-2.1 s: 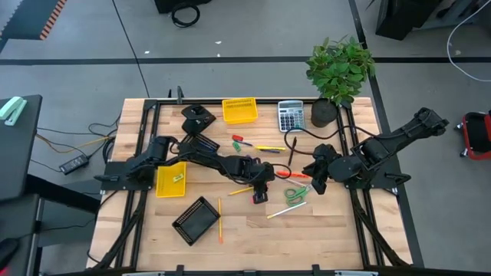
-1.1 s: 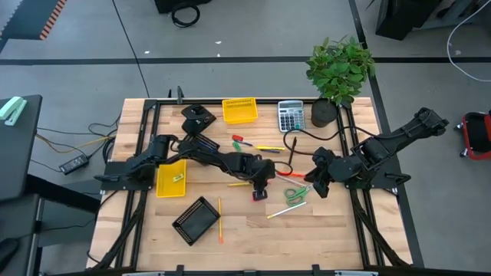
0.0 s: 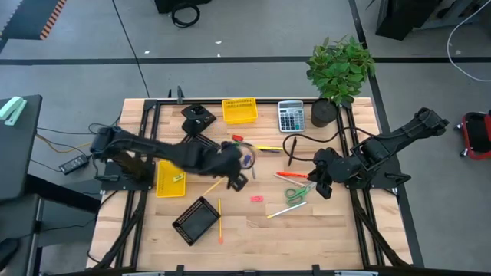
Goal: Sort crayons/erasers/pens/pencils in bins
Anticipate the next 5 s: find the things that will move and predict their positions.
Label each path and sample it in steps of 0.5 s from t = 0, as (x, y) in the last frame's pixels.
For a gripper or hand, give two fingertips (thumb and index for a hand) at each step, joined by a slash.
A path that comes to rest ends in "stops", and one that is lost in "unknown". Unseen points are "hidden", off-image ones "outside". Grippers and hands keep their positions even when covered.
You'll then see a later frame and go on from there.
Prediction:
yellow pencil: (219, 182) (209, 195) (209, 204) (209, 205) (204, 216) stops
robot's left gripper: (239, 166)/(240, 167) (230, 174)/(231, 176) (228, 181)/(230, 183) (231, 185)/(232, 186) (223, 196)/(224, 197) (219, 197)/(221, 198) (218, 196)/(223, 202) (221, 181)/(226, 187) (221, 167)/(225, 171) (219, 151)/(223, 155) (232, 152)/(235, 157)
robot's right gripper: (308, 179)/(309, 176) (311, 180)/(312, 177) (314, 185)/(315, 183) (316, 188)/(317, 185) (314, 183)/(315, 180) (313, 182)/(315, 180) (314, 182)/(315, 179) (304, 178)/(305, 175) (294, 160)/(295, 157) (285, 144)/(286, 141) (282, 148)/(283, 146)

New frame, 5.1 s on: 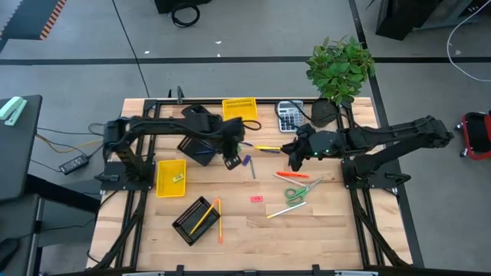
robot's right gripper: (280, 150)/(282, 148) (281, 167)/(283, 164) (286, 175)/(285, 172) (290, 178)/(290, 175) (293, 178)/(293, 175) (290, 176)/(290, 173) (288, 176)/(288, 175) (283, 176)/(283, 173) (283, 177)/(285, 170) (289, 180)/(290, 173) (290, 182)/(291, 176)

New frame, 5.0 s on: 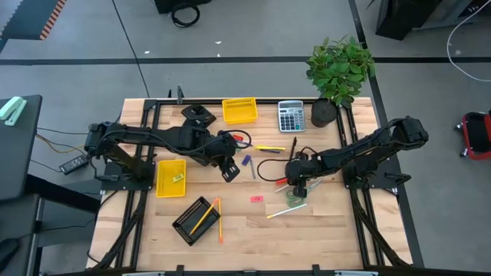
orange pen: (292, 179) (284, 176) (266, 155) (249, 121) (243, 108) (242, 113) stops
robot's left gripper: (232, 160)/(235, 164) (232, 160)/(235, 164) (225, 155)/(228, 159) (221, 144)/(224, 148) (226, 146)/(229, 149) (226, 141)/(228, 145) (219, 144)/(222, 148) (211, 133)/(213, 137) (206, 132)/(209, 136) (202, 135)/(205, 139) (202, 135)/(205, 139)
robot's right gripper: (290, 182)/(290, 177) (289, 181)/(289, 180) (263, 153)/(263, 151) (242, 120)/(242, 118) (242, 111)/(243, 110) (239, 108)/(240, 104) (241, 107)/(244, 101) (260, 139)/(262, 134) (257, 147)/(259, 141) (260, 152)/(261, 147) (261, 151)/(262, 147)

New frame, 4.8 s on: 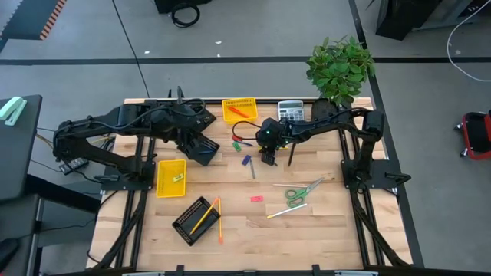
yellow pen: (272, 148) (273, 152) (257, 127) (245, 110) (242, 108) (241, 109) (240, 105) stops
robot's left gripper: (202, 135)/(205, 139) (202, 135)/(205, 139) (202, 130)/(204, 134) (205, 126)/(207, 131) (204, 125)/(206, 129) (203, 126)/(205, 130) (203, 126)/(206, 131) (207, 127)/(208, 133) (206, 130)/(207, 135) (211, 120)/(213, 125) (210, 115)/(212, 119)
robot's right gripper: (260, 151)/(262, 146) (261, 150)/(262, 148) (238, 124)/(239, 123) (235, 89)/(236, 87) (233, 96)/(235, 94) (233, 98)/(235, 95) (235, 101)/(239, 98) (280, 133)/(286, 132) (292, 153)/(298, 153) (286, 152)/(292, 153) (286, 151)/(292, 151)

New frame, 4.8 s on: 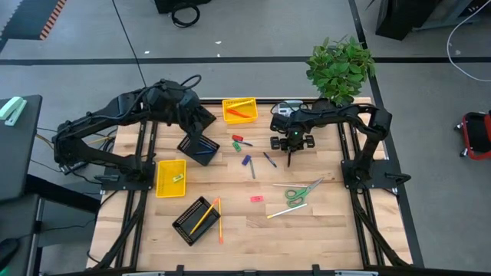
black pen: (290, 153) (288, 153) (286, 153) (266, 132) (253, 108) (251, 104) (247, 108) (243, 111) (239, 112) stops
human hand: outside outside outside outside (278, 274)/(283, 271) (275, 272)/(280, 265) (269, 266)/(275, 257) (265, 263)/(272, 253) (265, 264)/(273, 255) outside outside
robot's left gripper: (210, 117)/(212, 121) (210, 111)/(212, 115) (212, 104)/(214, 108) (218, 110)/(220, 112) (205, 111)/(205, 111) (201, 102)/(201, 103) (201, 103)/(201, 103) (200, 104)/(201, 105) (198, 106)/(200, 108) (197, 108)/(200, 112) (197, 108)/(200, 113)
robot's right gripper: (286, 151)/(292, 151) (286, 153)/(290, 152) (287, 155)/(289, 154) (258, 134)/(260, 133) (248, 97)/(249, 96) (245, 92)/(247, 90) (237, 95)/(238, 93) (240, 103)/(241, 102) (242, 105)/(245, 99) (260, 134)/(265, 128) (281, 185)/(285, 178)

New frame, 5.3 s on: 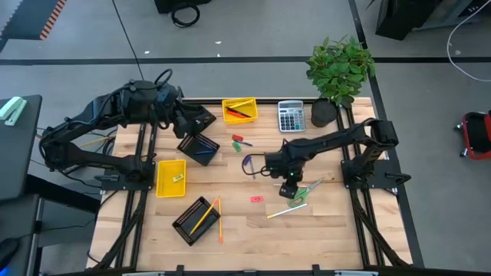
pale pink pencil: (292, 186) (292, 186) (292, 187) (292, 189) (284, 176) (282, 167) (282, 167) (282, 169) stops
green-handled scissors: (302, 193) (303, 193) (303, 195) (303, 198) (309, 201) stops
robot's right gripper: (290, 193)/(293, 186) (291, 188)/(292, 180) (292, 191)/(292, 182) (291, 188)/(291, 186) (285, 175)/(285, 175) (275, 161)/(275, 161) (282, 169)/(283, 162) (287, 172)/(287, 168) (286, 172)/(287, 170) (282, 163)/(283, 162) (279, 163)/(279, 162)

